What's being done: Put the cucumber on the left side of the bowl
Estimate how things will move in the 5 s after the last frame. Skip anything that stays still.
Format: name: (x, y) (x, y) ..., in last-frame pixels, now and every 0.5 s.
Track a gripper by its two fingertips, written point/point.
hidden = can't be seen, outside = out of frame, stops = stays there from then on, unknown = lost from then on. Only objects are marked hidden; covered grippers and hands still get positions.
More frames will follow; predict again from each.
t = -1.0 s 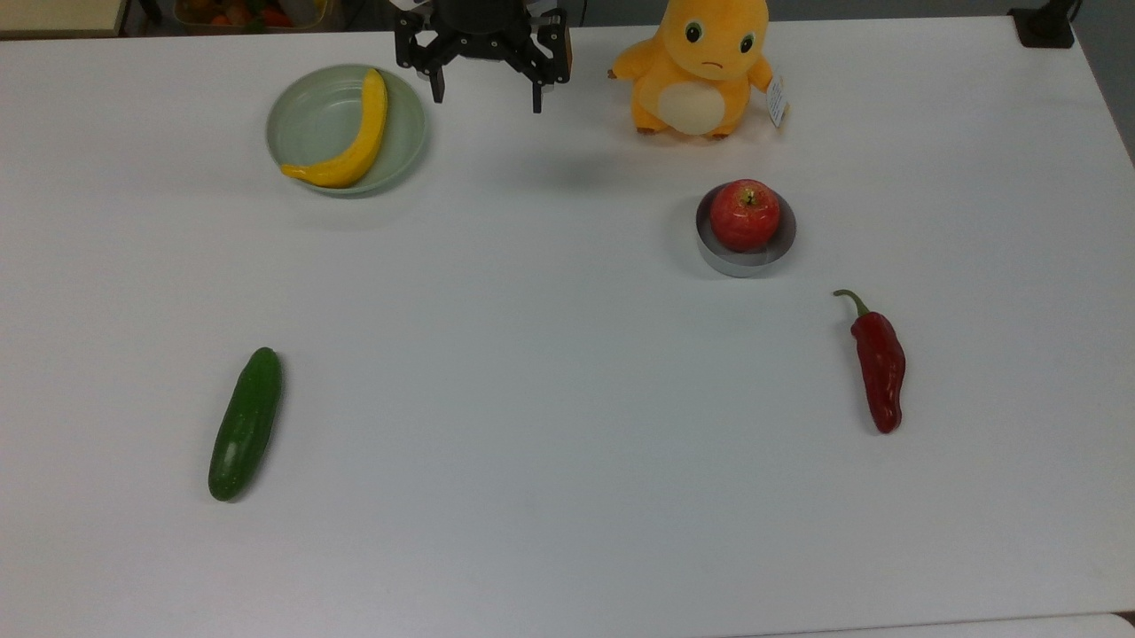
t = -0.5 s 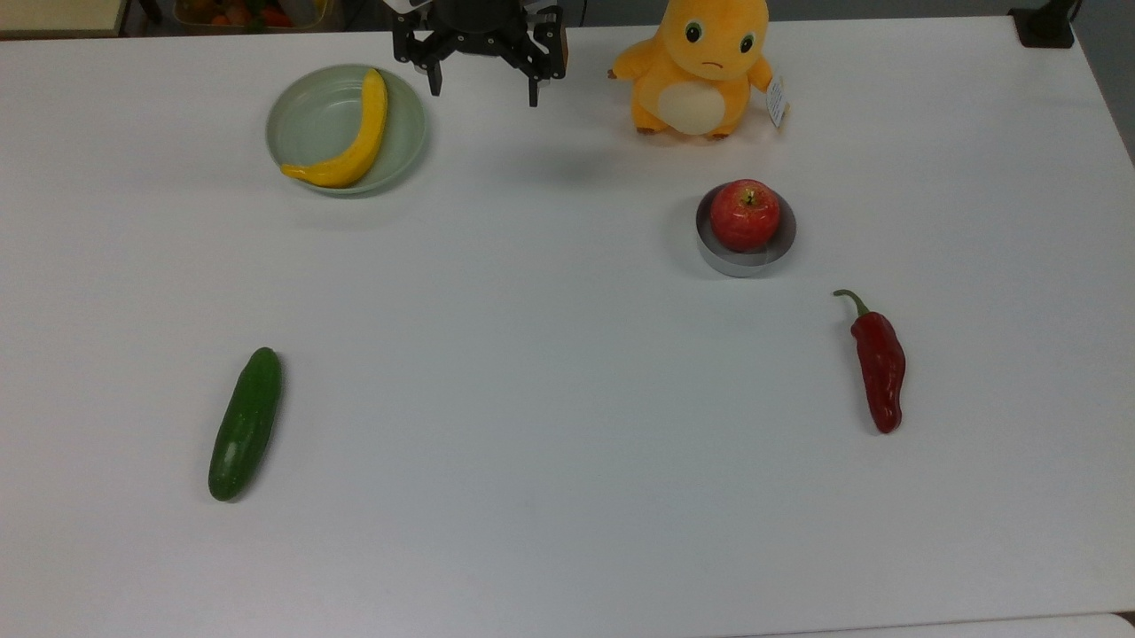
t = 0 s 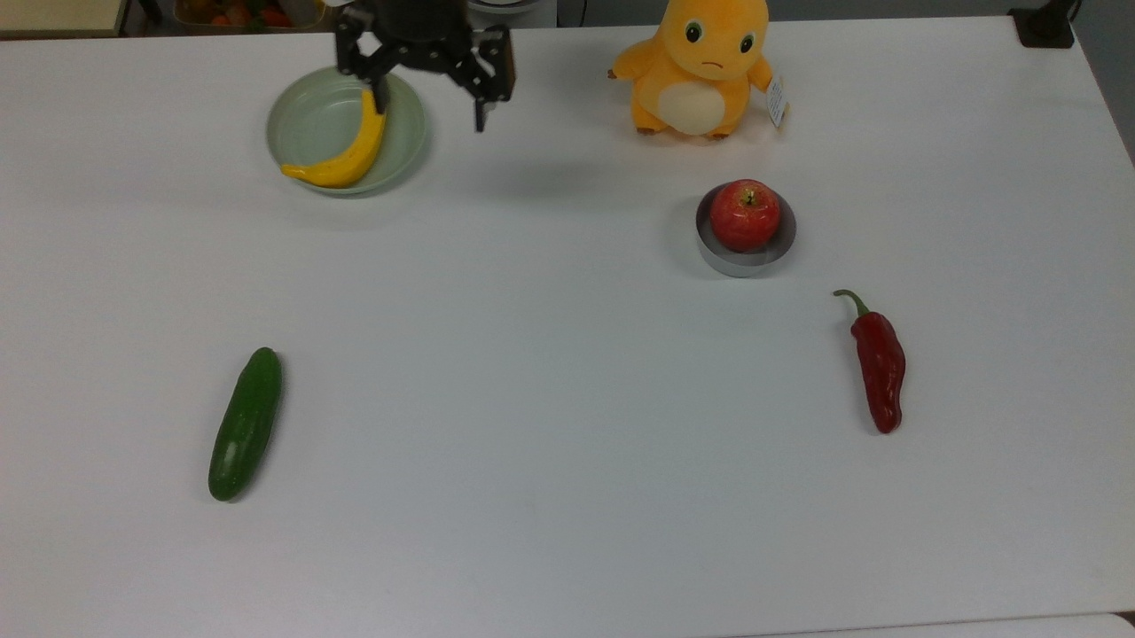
green cucumber: (247, 424) (247, 424) (247, 424) (247, 424) (247, 424) (245, 425) (237, 415) (251, 327) (350, 228) (518, 190) (714, 162)
gripper: (386, 110)/(477, 125) (271, 206)/(361, 228) (223, 300)/(313, 320) (176, 365)/(257, 394) (186, 385)/(264, 413) (229, 411)/(273, 427) (217, 412)/(258, 427) (236, 311)/(278, 326) (322, 201)/(367, 208) (484, 181)/(529, 182) (727, 124)/(776, 123)

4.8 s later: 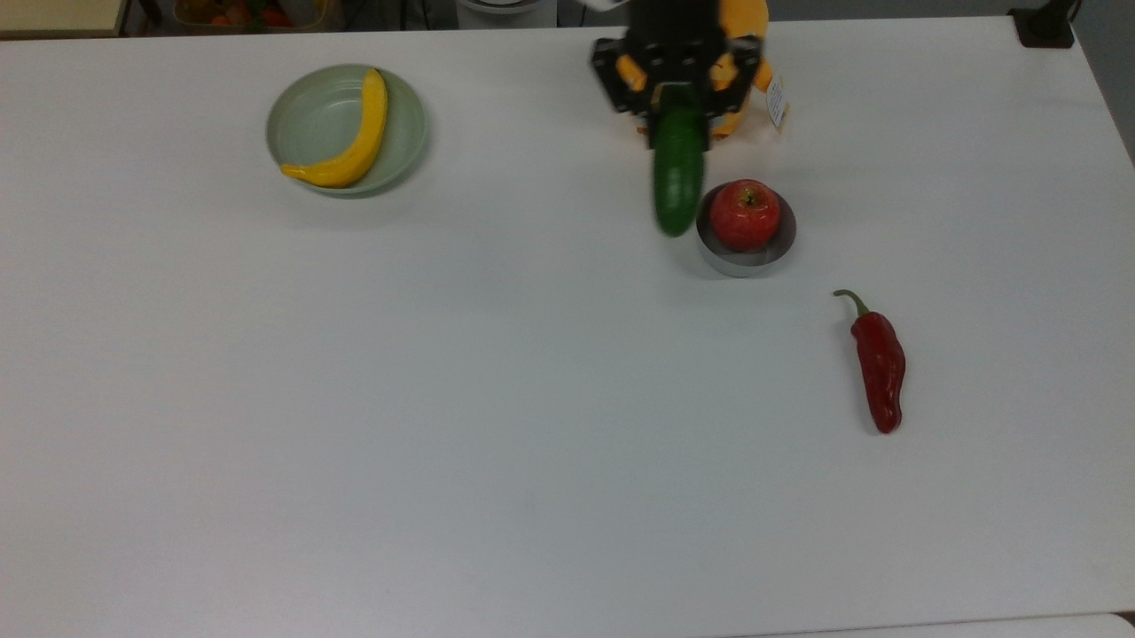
green cucumber: (677, 163) (791, 161) (840, 180) (827, 206) (812, 222) stops
gripper: (650, 143)/(698, 144) (814, 104)/(863, 100) (823, 171)/(864, 169) (806, 193)/(844, 191) (796, 197)/(847, 194) (787, 195)/(863, 191) (723, 191)/(805, 194) (659, 201)/(742, 208) (631, 195)/(713, 205) (522, 122)/(614, 135) (446, 96)/(539, 108)

